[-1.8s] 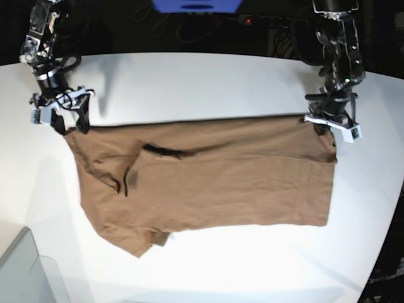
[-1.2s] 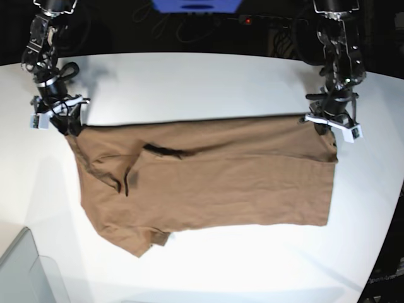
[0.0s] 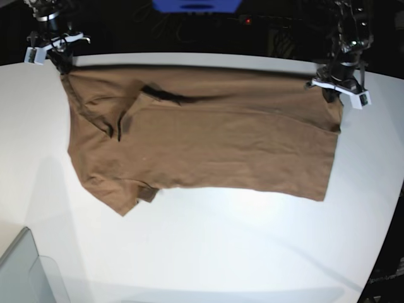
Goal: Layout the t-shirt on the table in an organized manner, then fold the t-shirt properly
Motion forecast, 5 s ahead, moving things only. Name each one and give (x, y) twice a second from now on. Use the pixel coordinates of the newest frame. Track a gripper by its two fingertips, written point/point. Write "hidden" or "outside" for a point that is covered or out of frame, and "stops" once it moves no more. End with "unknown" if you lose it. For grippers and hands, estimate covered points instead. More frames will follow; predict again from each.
robot's left gripper: (328, 100)/(327, 101) (329, 92)/(317, 97) (350, 97)/(338, 103) (359, 97)/(348, 103) (362, 106)/(350, 112) (366, 175)/(345, 188) (340, 202)/(318, 216) (330, 192)/(306, 201) (329, 189)/(306, 197) (306, 194)/(304, 194) (308, 190)/(307, 190)
robot's right gripper: (67, 70)/(66, 70) (69, 63)/(60, 62) (84, 89)/(82, 89) (129, 90)/(129, 90) (144, 150)/(143, 151) (116, 186)/(98, 189) (122, 202)/(103, 203) (115, 202)/(96, 203) (114, 196)/(110, 196) (113, 195)/(112, 195) (103, 187)/(102, 187)

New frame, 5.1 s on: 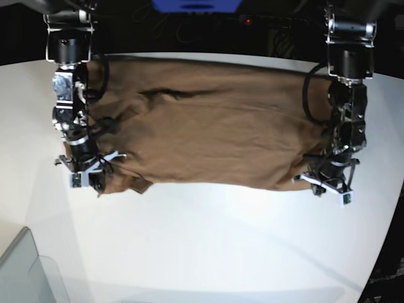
brown t-shirt: (196, 125) (199, 119) (198, 105) (199, 95) (204, 92) (207, 90) (208, 89) (208, 90) (208, 90) (196, 97) (184, 103)
robot's left gripper: (313, 192)/(312, 192) (325, 168)/(324, 169) (330, 141)/(328, 141) (344, 123)/(342, 123) (343, 108)/(342, 108) (347, 104)/(335, 107) (365, 98)/(352, 103) (363, 94)/(343, 103) (345, 96)/(333, 100) (342, 125)/(339, 126) (273, 147)/(269, 147)
robot's right gripper: (103, 188)/(102, 188) (84, 173)/(82, 173) (82, 128)/(81, 129) (82, 106)/(81, 106) (97, 84)/(96, 84) (99, 86)/(98, 86) (100, 85)/(99, 86) (106, 88)/(105, 88) (106, 90)/(105, 90) (106, 94)/(105, 94) (105, 97)/(104, 98)

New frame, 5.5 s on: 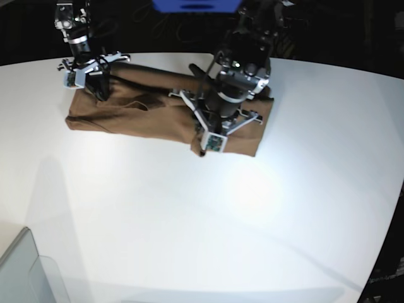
brown t-shirt: (172, 109) (169, 109) (166, 109) (164, 109) (164, 109) (163, 108) (163, 108) (163, 108) (165, 106) (167, 107) (167, 112)
robot's left gripper: (203, 130)/(199, 129) (192, 136)/(188, 134) (192, 130)/(185, 127) (170, 136)/(161, 131) (186, 130)/(178, 125) (158, 94)/(151, 88) (202, 132)/(193, 127) (247, 125)/(239, 122) (255, 118)/(246, 115) stops
robot's right gripper: (106, 97)/(105, 97) (106, 96)/(105, 96) (106, 96)/(105, 96) (106, 96)/(105, 96) (106, 98)/(105, 98) (106, 98)/(105, 98) (108, 100)/(103, 100) (108, 114)/(83, 114) (91, 114)/(69, 108) (101, 104)/(78, 100) (108, 102)/(105, 102)

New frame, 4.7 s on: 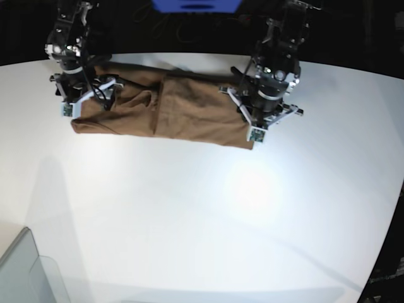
brown t-shirt: (167, 107) (166, 115) (165, 122) (186, 119) (212, 120) (223, 119) (226, 117) (230, 116) stops
robot's left gripper: (255, 117)/(247, 115) (257, 119)/(248, 116) (300, 125)/(291, 124) (272, 113)/(264, 112) (267, 115)/(258, 114) (275, 112)/(267, 110) (328, 109)/(320, 109) (351, 107)/(343, 109) (351, 108)/(344, 110) (309, 123)/(303, 126) (292, 113)/(286, 117)
robot's right gripper: (110, 103)/(87, 100) (107, 104)/(104, 103) (97, 137)/(94, 137) (149, 131)/(146, 132) (227, 130)/(224, 131) (257, 115)/(254, 117) (261, 106)/(245, 119) (255, 110)/(235, 127) (240, 100)/(220, 114) (227, 118)/(205, 132) (207, 127)/(179, 141)

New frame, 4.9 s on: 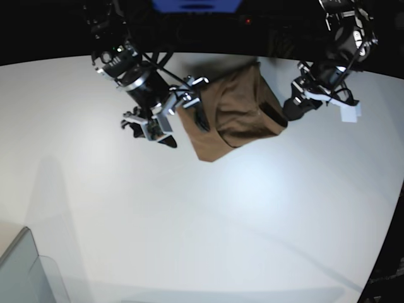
brown t-shirt: (230, 114) (230, 114) (230, 114) (230, 114) (229, 114) (210, 119) (185, 126) (168, 129) (165, 131) (170, 133) (172, 135)
robot's left gripper: (292, 114)/(288, 117) (285, 104)/(260, 118) (276, 93)/(246, 106) (268, 99)/(241, 112) (254, 105)/(248, 108) (234, 123)/(231, 121) (198, 158)/(197, 154) (163, 151)/(164, 147) (158, 164)/(163, 145) (163, 199)/(167, 174) (263, 237)/(248, 216)
robot's right gripper: (206, 127)/(178, 141) (207, 126)/(179, 140) (203, 124)/(176, 139) (204, 124)/(176, 138) (204, 124)/(176, 139) (174, 128)/(146, 139) (108, 122)/(81, 125) (92, 114)/(66, 111) (96, 114)/(71, 111) (115, 120)/(88, 119) (163, 133)/(151, 136)

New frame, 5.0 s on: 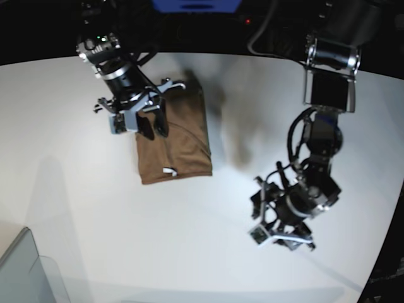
brown t-shirt: (172, 135) (172, 135) (171, 132) (171, 131) (169, 129) stops
robot's left gripper: (263, 237)/(248, 216) (352, 186)/(332, 173) (348, 177)/(328, 164) (349, 172)/(328, 158) (348, 161)/(327, 147) (370, 143)/(348, 135) (370, 85)/(362, 83) (338, 34)/(330, 33) (317, 13)/(317, 13) (284, 6)/(284, 6) (278, 18)/(278, 18)
robot's right gripper: (163, 133)/(151, 136) (186, 113)/(179, 115) (193, 88)/(187, 90) (169, 114)/(162, 116) (141, 110)/(135, 111) (119, 108)/(112, 108) (133, 95)/(127, 95) (80, 84)/(74, 83) (30, 30)/(30, 30) (75, 13)/(75, 13) (109, 19)/(109, 18)

